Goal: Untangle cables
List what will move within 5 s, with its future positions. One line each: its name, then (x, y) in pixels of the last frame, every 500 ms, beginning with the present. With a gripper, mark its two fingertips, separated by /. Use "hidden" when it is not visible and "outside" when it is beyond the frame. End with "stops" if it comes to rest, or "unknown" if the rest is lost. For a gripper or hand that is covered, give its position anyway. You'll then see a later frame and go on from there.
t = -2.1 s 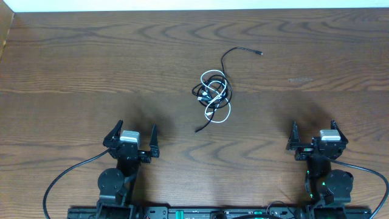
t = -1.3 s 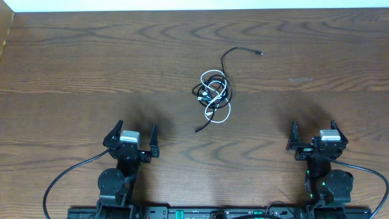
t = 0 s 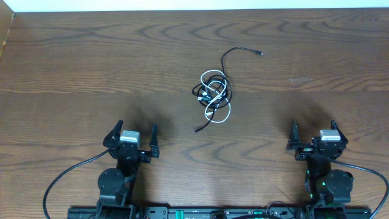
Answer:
white cable: (215, 97) (215, 97) (215, 97) (215, 97) (215, 97) (215, 97) (215, 97) (215, 97) (215, 97) (217, 100) (219, 105)
long black cable: (221, 85) (221, 85) (221, 85) (221, 85) (221, 85) (221, 85) (221, 85) (221, 85) (221, 85) (224, 93) (227, 102)
black USB cable: (211, 92) (211, 92) (211, 92) (211, 92) (211, 92) (211, 92) (211, 92) (211, 92) (211, 92) (212, 96) (214, 101)
robot's left gripper: (123, 122)/(154, 126) (123, 122)/(154, 126) (123, 122)/(154, 126) (125, 129)/(154, 129) (125, 126)/(154, 124) (123, 144)/(153, 137) (128, 140)/(157, 133) (131, 115)/(158, 106) (164, 90)/(188, 79) (190, 104)/(209, 89) (199, 102)/(200, 102)
robot's right gripper: (294, 122)/(329, 122) (294, 122)/(329, 122) (294, 122)/(329, 122) (293, 122)/(328, 122) (290, 119)/(324, 119) (286, 130)/(318, 129) (277, 122)/(307, 121) (273, 119)/(302, 117) stops

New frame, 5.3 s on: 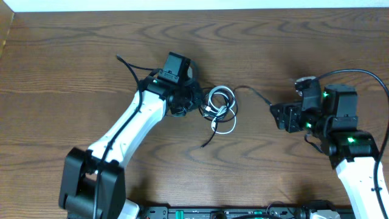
white cable: (221, 108) (226, 125) (242, 110) (261, 90) (267, 96) (256, 100) (243, 103) (234, 105) stops
long black cable: (229, 108) (234, 126) (245, 112) (259, 92) (269, 98) (259, 98) (247, 98) (238, 97) (238, 97) (238, 97) (247, 97)
black USB cable: (215, 105) (219, 117) (206, 110) (190, 98) (189, 89) (192, 87) (196, 85) (199, 85) (200, 85) (202, 85) (210, 86)
robot's left gripper: (200, 102)/(201, 102) (207, 113)/(208, 113) (186, 122)/(187, 122) (142, 97)/(143, 96) (129, 78)/(130, 77) (147, 83)/(154, 79) (151, 104)/(168, 99) (161, 90)/(176, 84) (164, 95)/(174, 89) (174, 103)/(184, 97) (183, 95)/(184, 95)
robot's right gripper: (270, 107)/(289, 104) (236, 116)/(247, 112) (262, 106)/(262, 106) (313, 82)/(313, 82) (341, 98)/(341, 98) (311, 86)/(321, 89) (291, 96)/(308, 100) (290, 98)/(307, 102) stops

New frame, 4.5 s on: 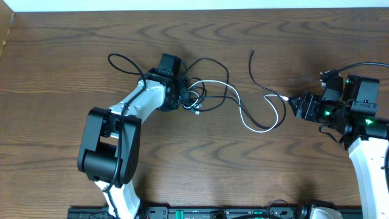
white cable: (234, 105) (235, 103) (241, 105) (244, 110) (245, 111) (245, 111) (262, 113) (256, 111) stops
long black cable: (238, 97) (247, 97) (250, 100) (250, 109) (250, 112) (250, 112) (269, 109) (275, 106) stops
black USB cable: (202, 85) (210, 86) (218, 88) (218, 90) (218, 91) (220, 90) (241, 100) (234, 96) stops
robot's left gripper: (174, 103)/(184, 97) (183, 95)/(184, 95) (211, 80)/(212, 79) (221, 82)/(222, 82) (221, 82)/(222, 82) (229, 69)/(230, 69) (181, 89)/(182, 88) (179, 94)/(187, 90) (205, 98)/(218, 96) (224, 102)/(227, 102) (238, 90)/(239, 90)
robot's right gripper: (290, 100)/(307, 104) (288, 99)/(307, 104) (241, 101)/(252, 96) (229, 97)/(233, 96) (218, 94)/(228, 92) (221, 96)/(223, 96) (273, 110)/(273, 110) (237, 102)/(237, 102) (251, 110)/(259, 110) (253, 109)/(262, 110) (245, 104)/(255, 104)

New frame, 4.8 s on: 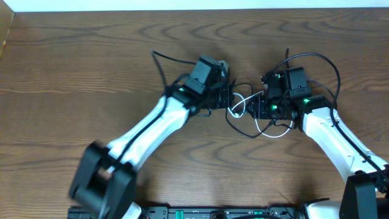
white cable: (256, 113) (255, 114) (251, 112) (249, 110) (241, 111) (233, 112) (231, 112) (232, 111) (232, 109) (232, 106) (232, 105)
long black cable: (277, 106) (274, 106) (271, 106) (270, 105) (268, 108) (265, 110) stops
black USB cable: (232, 96) (235, 100) (232, 96) (231, 94) (214, 100) (200, 108) (196, 107) (196, 104) (195, 107) stops
robot's left gripper: (233, 96)/(234, 96) (238, 94)/(239, 94) (231, 93)/(232, 93) (238, 86)/(239, 86) (220, 91)/(221, 91) (180, 93)/(199, 91) (190, 110)/(208, 108) (209, 112)/(210, 112) (233, 91)/(234, 92) (239, 86)/(240, 86) (252, 79)/(253, 80)
robot's right gripper: (247, 107)/(257, 107) (245, 101)/(246, 101) (228, 100)/(237, 98) (238, 107)/(238, 107) (250, 110)/(256, 110) (244, 116)/(255, 116) (244, 116)/(255, 117) (244, 117)/(255, 117) (241, 113)/(254, 113) (227, 106)/(238, 104) (223, 89)/(228, 87)

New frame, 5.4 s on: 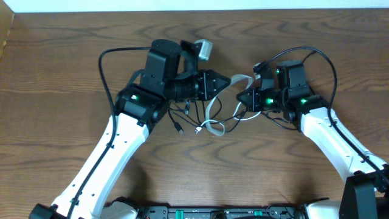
white cable: (230, 107) (275, 86) (329, 92) (367, 97) (379, 108) (385, 123) (379, 128) (373, 134) (361, 138) (344, 140) (343, 141)
long black cable: (263, 109) (277, 103) (302, 103) (315, 105) (312, 107) stops
black USB cable: (193, 108) (198, 108) (220, 118) (234, 125) stops
robot's left gripper: (228, 81)/(230, 81) (200, 91)/(207, 91) (195, 94)/(202, 94) (198, 102)/(215, 102) (196, 106)/(214, 106) stops
robot's right gripper: (238, 97)/(238, 97) (318, 46)/(318, 46) outside outside outside outside outside (383, 135)/outside (384, 150)/outside (351, 119)/(375, 144) (329, 114)/(352, 132)

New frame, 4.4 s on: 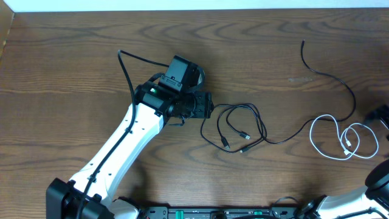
white cable: (345, 139) (343, 141) (341, 142) (341, 144) (340, 147) (342, 144) (353, 131) (367, 127) (373, 128) hidden (372, 128)
robot's left gripper: (194, 107)/(212, 108) (194, 107)/(212, 108) (194, 107)/(212, 108) (194, 107)/(212, 108) (194, 107)/(212, 108) (194, 107)/(212, 108) (194, 107)/(212, 108) (194, 107)/(212, 108) (188, 111)/(206, 111) (172, 112)/(190, 112) (171, 111)/(190, 112)
robot's right gripper: (362, 127)/(385, 155) (331, 118)/(355, 137) (321, 116)/(341, 130) (327, 122)/(333, 127) (333, 111)/(349, 123) (318, 130)/(342, 147) (367, 93)/(367, 93) outside (358, 65)/(384, 86) (300, 94)/(329, 108) (270, 125)/(298, 136)

